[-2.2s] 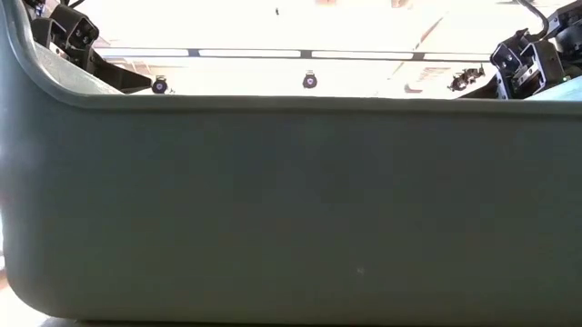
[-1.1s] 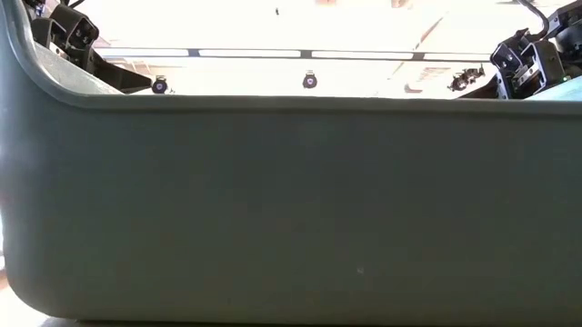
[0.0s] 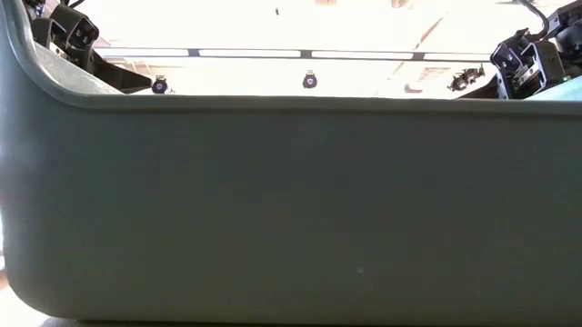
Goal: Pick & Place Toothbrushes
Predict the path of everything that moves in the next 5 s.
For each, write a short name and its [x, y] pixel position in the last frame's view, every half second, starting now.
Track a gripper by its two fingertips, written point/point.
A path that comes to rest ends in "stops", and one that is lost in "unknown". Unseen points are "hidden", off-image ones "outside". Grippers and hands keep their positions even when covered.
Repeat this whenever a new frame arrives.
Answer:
right gripper: [449, 107]/[447, 104] [449, 107]/[447, 104] [449, 107]/[447, 104] [449, 107]/[447, 104] [445, 104]/[444, 100] [441, 96]/[441, 91] [434, 88]/[434, 84] [429, 105]/[428, 100] [431, 124]/[427, 119] [457, 154]/[442, 146] [471, 165]/[448, 156]

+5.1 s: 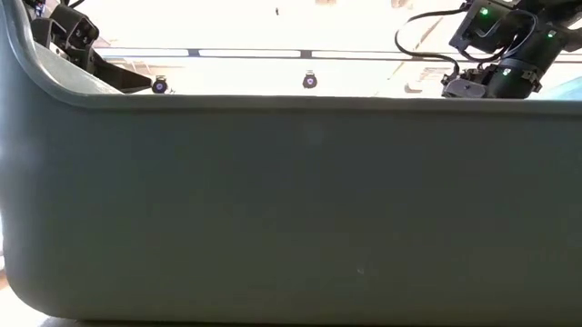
right gripper: [472, 165]/[448, 156] [472, 165]/[448, 156] [467, 160]/[444, 151] [465, 163]/[442, 154] [457, 175]/[436, 166] [449, 181]/[429, 171] [445, 178]/[424, 168] [431, 171]/[414, 161] [418, 168]/[405, 158] [423, 177]/[411, 167] [424, 211]/[413, 201]

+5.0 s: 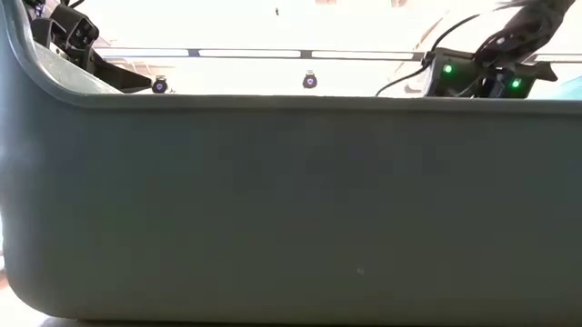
blue and white toothbrush: hidden hidden hidden hidden hidden hidden hidden hidden [377, 79] [373, 59] [368, 44]
right gripper: [424, 211]/[413, 201] [424, 224]/[414, 215] [419, 225]/[415, 220] [415, 222]/[412, 218] [412, 202]/[409, 198] [403, 156]/[400, 153] [391, 126]/[388, 123] [376, 100]/[375, 96] [372, 83]/[371, 79] [366, 64]/[366, 60] [360, 46]/[360, 42]

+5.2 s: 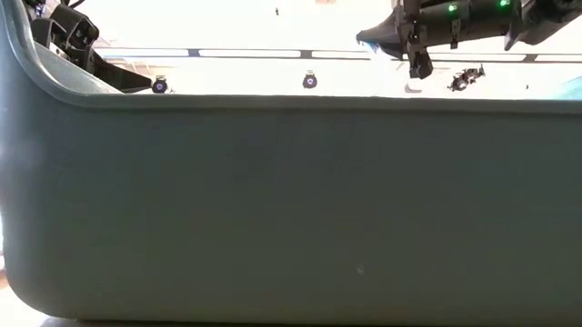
blue and white toothbrush: [366, 38] [354, 35] [326, 34] [305, 38] [307, 60] [300, 64] [290, 71] [286, 65] [273, 60] hidden hidden
right gripper: [357, 39]/[357, 35] [346, 38]/[346, 35] [319, 39]/[319, 36] [300, 45]/[299, 42] [303, 68]/[303, 64] [295, 71]/[295, 67] [285, 78]/[285, 74] [282, 74]/[283, 71] [272, 70]/[272, 66] [275, 101]/[274, 98] [278, 133]/[276, 129]

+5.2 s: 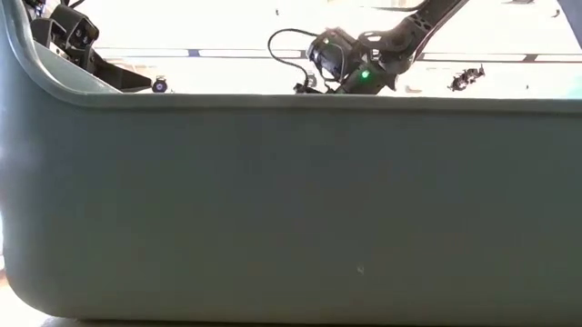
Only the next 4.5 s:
right gripper: [279, 145]/[277, 142] [284, 158]/[277, 153] [286, 154]/[275, 147] [289, 135]/[278, 128] [291, 124]/[281, 117] [287, 118]/[280, 112] [287, 108]/[283, 103] [301, 106]/[297, 101] [339, 107]/[333, 103] [377, 106]/[371, 102]

